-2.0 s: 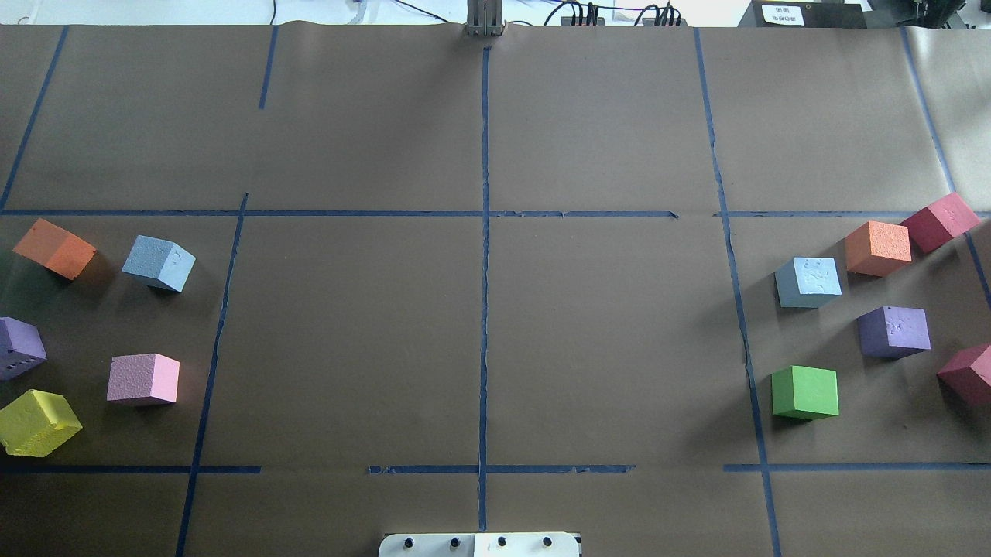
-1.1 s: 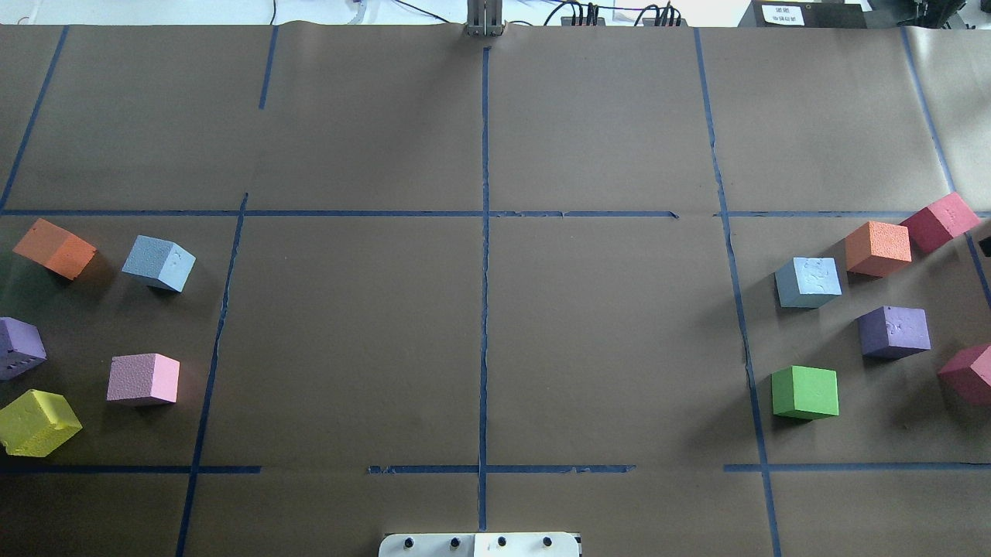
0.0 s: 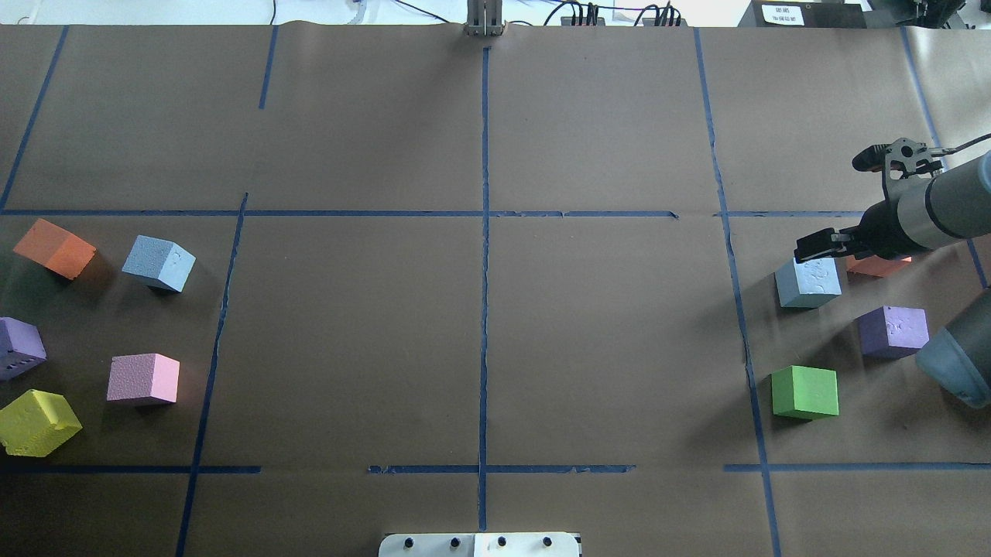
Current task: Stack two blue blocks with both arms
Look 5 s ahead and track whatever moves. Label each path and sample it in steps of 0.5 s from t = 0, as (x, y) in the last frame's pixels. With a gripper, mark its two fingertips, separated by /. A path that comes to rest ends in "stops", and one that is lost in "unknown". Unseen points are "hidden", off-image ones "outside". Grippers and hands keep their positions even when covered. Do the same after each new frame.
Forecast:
light blue block: (807, 282) (807, 282) (806, 281) (787, 274) (683, 263) (491, 259) (462, 268) (472, 266) stops
robot's right gripper: (796, 257)/(850, 253) (788, 272)/(841, 267) (782, 288)/(834, 282) (769, 282)/(803, 277) (613, 259)/(649, 255) (461, 257)/(498, 258) (448, 270)/(485, 271) (447, 263)/(499, 264) (482, 197)/(542, 200) (693, 142)/(752, 131) (960, 193)/outside

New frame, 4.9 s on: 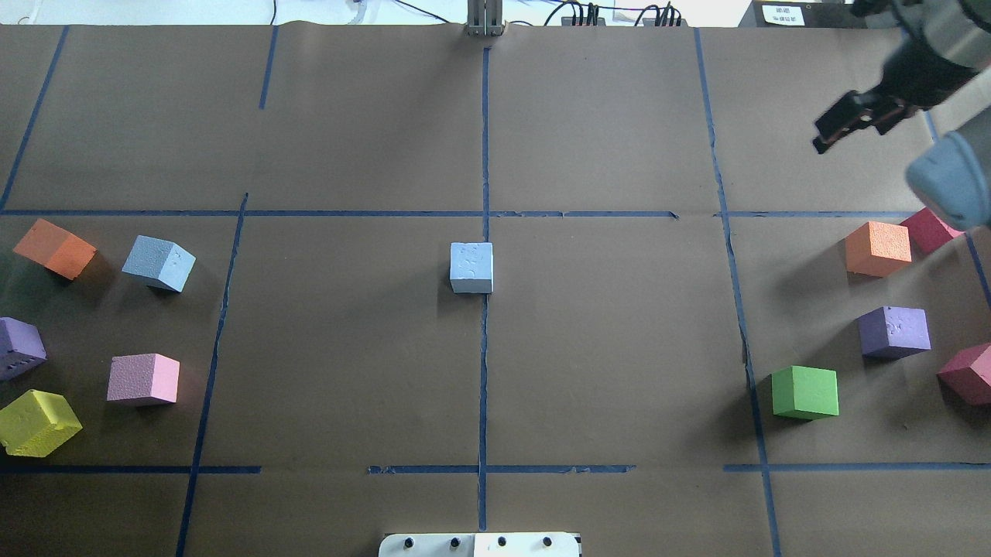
light blue block: (158, 263) (158, 263) (158, 263) (158, 263) (158, 263) (206, 260) (302, 254) (397, 248) (465, 251) stops
robot's left gripper: outside outside/(6, 200) (62, 228)/(120, 237) (110, 245)/(165, 256) (133, 259)/(185, 271) (157, 258)/(194, 266) (220, 224)/(256, 228) (376, 227)/(414, 226) (448, 251)/(484, 251) (452, 254)/(488, 255) (439, 250)/(494, 252)
robot's right gripper: (914, 177)/(969, 153) outside outside outside outside stops

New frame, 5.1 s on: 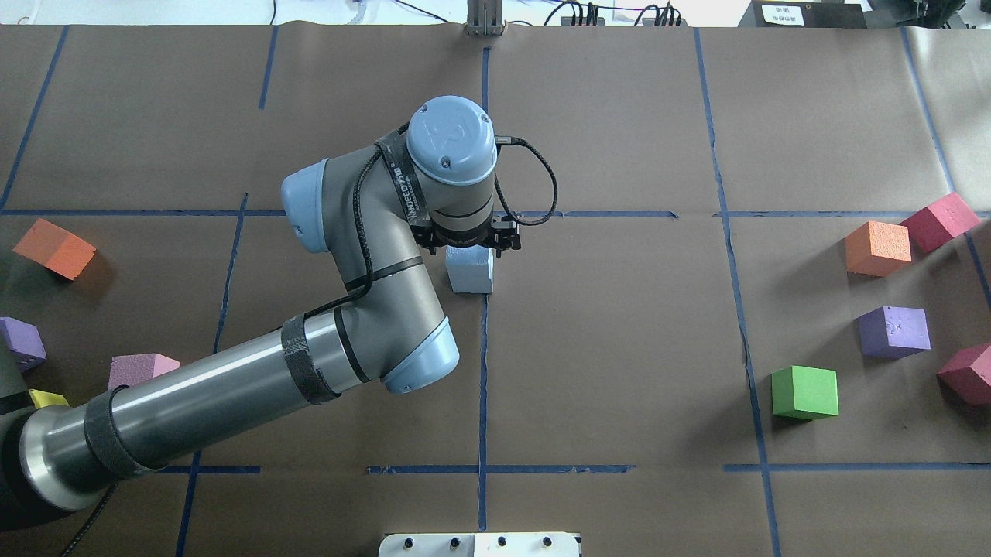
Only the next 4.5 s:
robot's left gripper: (437, 248)/(495, 251) (403, 218)/(465, 218) (236, 192)/(297, 204) outside/(3, 197) outside outside stops

